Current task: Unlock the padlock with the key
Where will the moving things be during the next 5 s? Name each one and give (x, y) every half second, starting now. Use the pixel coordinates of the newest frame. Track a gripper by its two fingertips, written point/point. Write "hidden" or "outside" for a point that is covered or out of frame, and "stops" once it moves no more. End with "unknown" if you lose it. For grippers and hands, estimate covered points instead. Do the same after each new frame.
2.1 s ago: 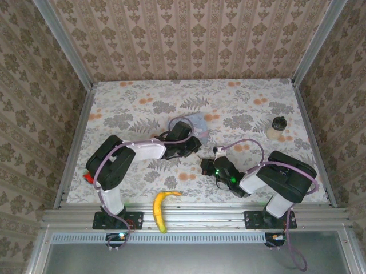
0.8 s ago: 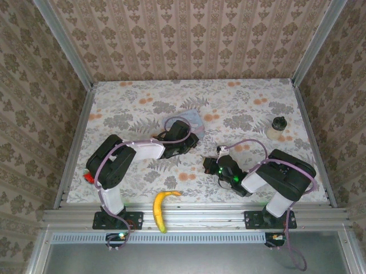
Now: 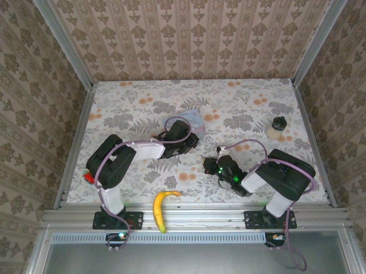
key with black head: (204, 159) (204, 159) (204, 157) (202, 153) (203, 150) (204, 149) (204, 148) (204, 148) (204, 148) stops
robot's right gripper: (205, 159)/(205, 159) (205, 159)/(205, 159) (205, 158)/(205, 158) (203, 154)/(203, 154) (205, 150)/(205, 150) (204, 149)/(204, 149) (204, 149)/(204, 149) (204, 149)/(205, 149) stops

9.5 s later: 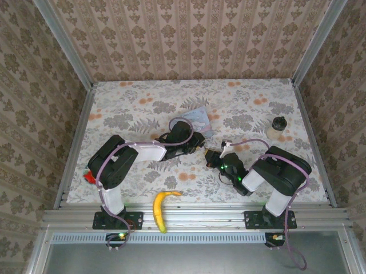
light blue tin box: (193, 125) (193, 125) (193, 124) (193, 124) (193, 124) (193, 124) (191, 123) (188, 121) (185, 120) (183, 119) (180, 118)
key with black head: (207, 150) (206, 150) (206, 149) (205, 149) (205, 147) (205, 145) (204, 143) (203, 140) (202, 139) (201, 137) (200, 136)
robot's left gripper: (201, 144)/(204, 140) (201, 144)/(204, 140) (201, 144)/(204, 141) (200, 144)/(203, 140) (201, 144)/(204, 140) (201, 144)/(204, 140) (201, 141)/(204, 137) (200, 139)/(202, 135) (197, 137)/(199, 133) (195, 135)/(197, 131) (195, 135)/(198, 130)
robot's right gripper: (207, 150)/(207, 150) (206, 151)/(206, 151) (206, 150)/(206, 150) (205, 149)/(205, 149) (205, 147)/(205, 147) (205, 146)/(205, 146) (204, 142)/(205, 142) (203, 141)/(203, 141) (200, 138)/(200, 139) (198, 136)/(198, 136) (198, 135)/(198, 135)

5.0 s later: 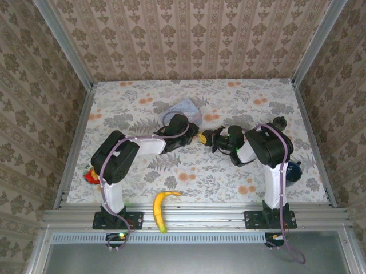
key with black head: (200, 136) (199, 132) (197, 129) (195, 130) (194, 131) (194, 131) hidden hidden hidden hidden hidden
robot's left gripper: (195, 136)/(198, 130) (201, 151)/(209, 138) (184, 142)/(196, 129) (174, 136)/(188, 126) (145, 127)/(162, 119) (137, 128)/(157, 125) (141, 130)/(160, 127) (145, 130)/(164, 127) (148, 131)/(166, 127) (150, 129)/(168, 125) (154, 129)/(171, 125)
robot's right gripper: (199, 135)/(198, 135) (201, 130)/(201, 131) (202, 128)/(202, 132) (204, 126)/(207, 133) (206, 134)/(216, 136) (198, 137)/(217, 133) (195, 138)/(212, 131) (191, 136)/(204, 126) (189, 136)/(200, 126) (190, 138)/(197, 131) (193, 139)/(196, 136)

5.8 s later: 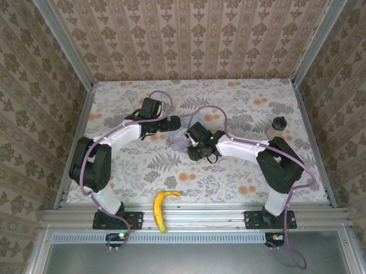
light blue tin box: (187, 131) (188, 131) (188, 131) (189, 131) (190, 131) (190, 130) (190, 129) (190, 129) (187, 124) (184, 120) (184, 120)
robot's left gripper: (161, 126)/(178, 124) (161, 137)/(179, 137) (161, 138)/(179, 137) (161, 137)/(180, 137) (164, 138)/(182, 137) (164, 138)/(182, 137) (164, 138)/(182, 137) (164, 138)/(182, 136) (167, 134)/(180, 132) (164, 130)/(176, 127) (160, 129)/(176, 125)
robot's right gripper: (193, 154)/(197, 152) (195, 153)/(199, 151) (194, 152)/(199, 152) (194, 151)/(198, 150) (197, 148)/(201, 149) (198, 145)/(202, 146) (202, 138)/(202, 138) (204, 143)/(209, 144) (194, 147)/(207, 148) (193, 144)/(205, 144) (197, 144)/(204, 144)

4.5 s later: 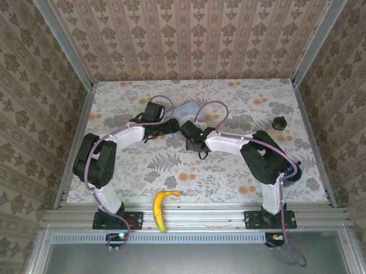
robot's left gripper: (163, 130)/(176, 127) (160, 128)/(176, 125) (157, 121)/(172, 117) (166, 118)/(179, 114) (174, 109)/(185, 103) (151, 105)/(167, 99) (119, 125)/(139, 119) (104, 138)/(125, 132) (99, 142)/(119, 135) (100, 140)/(120, 136) (106, 134)/(126, 132)
robot's right gripper: (193, 144)/(205, 144) (197, 144)/(204, 144) (209, 151)/(214, 149) (211, 155)/(220, 153) (217, 162)/(228, 159) (216, 152)/(237, 149) (236, 144)/(259, 145) (237, 142)/(259, 141) (241, 131)/(263, 131) (248, 129)/(270, 130) (249, 131)/(271, 132)

